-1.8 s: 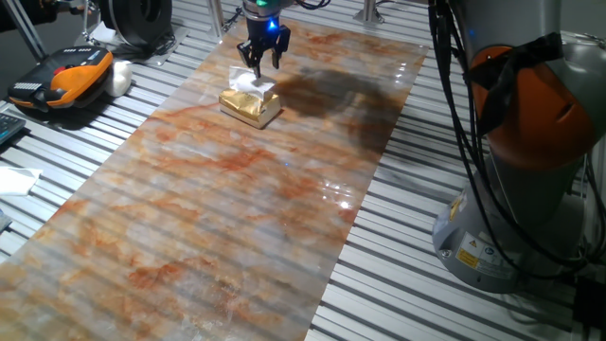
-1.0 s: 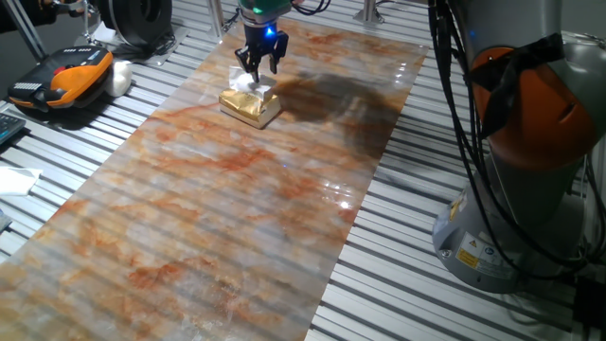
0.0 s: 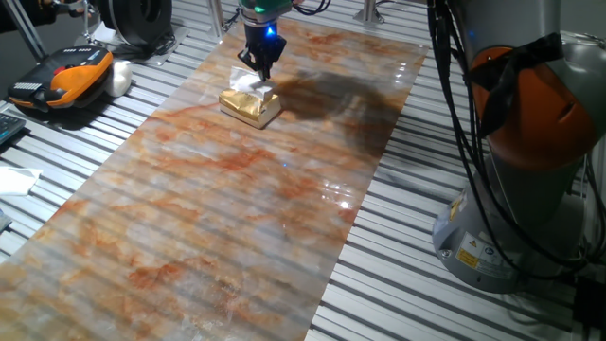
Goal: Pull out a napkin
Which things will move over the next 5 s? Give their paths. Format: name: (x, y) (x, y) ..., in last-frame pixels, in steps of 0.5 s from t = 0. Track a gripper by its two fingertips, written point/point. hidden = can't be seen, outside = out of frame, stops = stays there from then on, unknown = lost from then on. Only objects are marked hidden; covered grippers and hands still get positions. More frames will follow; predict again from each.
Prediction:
gripper: (263, 78)/(266, 76) (260, 79)/(269, 74) (265, 77)/(265, 77) (265, 77)/(266, 77) (263, 79)/(272, 74) (262, 81)/(271, 77) (260, 85)/(269, 81) (256, 79)/(276, 71) (250, 80)/(280, 71) (246, 90)/(278, 81) (248, 92)/(276, 83)

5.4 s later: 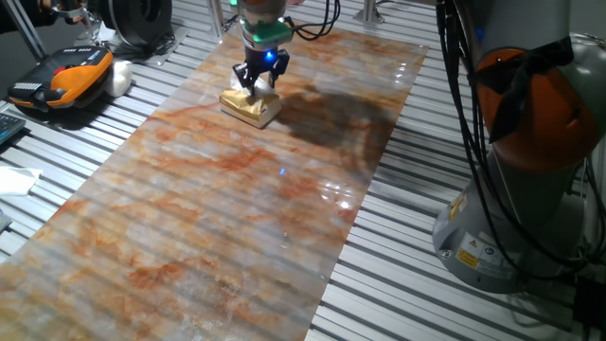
white paper napkin: (250, 84) (250, 84) (250, 84) (250, 84) (252, 81) (257, 79) (259, 74) (259, 68) stops
gold tissue pack: (251, 107) (252, 107) (253, 106) (254, 104) (257, 102) (261, 100) (264, 97) (264, 92) stops
gripper: (251, 92)/(272, 86) (256, 92)/(268, 88) (260, 87)/(263, 86) (260, 85)/(262, 84) (262, 81)/(262, 81) (263, 75)/(263, 75) (263, 70)/(263, 70) (262, 61)/(262, 61) (260, 54)/(260, 54) stops

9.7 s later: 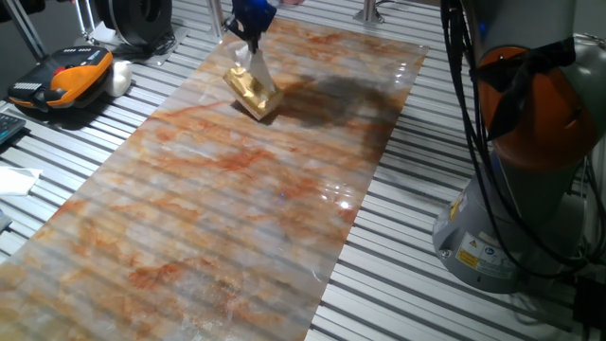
white paper napkin: (253, 64) (256, 57) (258, 66) (257, 54) (256, 54) (255, 55) (255, 55) (254, 53) (253, 51) (245, 45) (234, 55)
gold tissue pack: (253, 92) (258, 85) (262, 93) (259, 81) (259, 82) (258, 83) (258, 83) (257, 92) (257, 101) stops
gripper: (254, 51)/(254, 51) (256, 44)/(256, 44) (261, 55)/(261, 55) (256, 38)/(256, 38) (256, 35)/(256, 35) (257, 48)/(257, 48) (254, 36)/(254, 36) (259, 43)/(259, 43) (262, 35)/(262, 35) (254, 28)/(254, 28) (243, 39)/(243, 39)

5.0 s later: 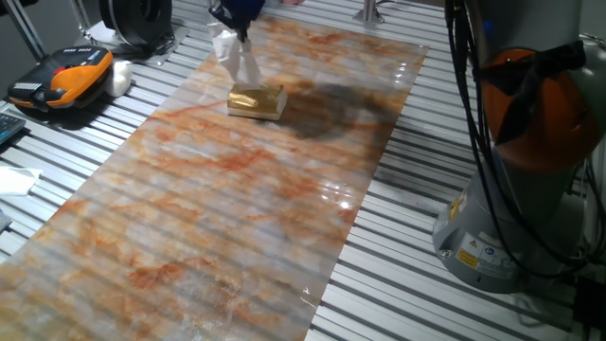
white paper napkin: (234, 55) (227, 66) (225, 74) (222, 82) (221, 83) (217, 84) (214, 85) (212, 85) (215, 99) (223, 134) (232, 169)
gripper: (243, 39)/(243, 39) (236, 46)/(236, 46) (233, 58)/(233, 58) (228, 68)/(237, 64) (222, 71)/(242, 63) (223, 75)/(244, 65) (215, 74)/(252, 60) (213, 75)/(250, 61) (211, 78)/(249, 66) stops

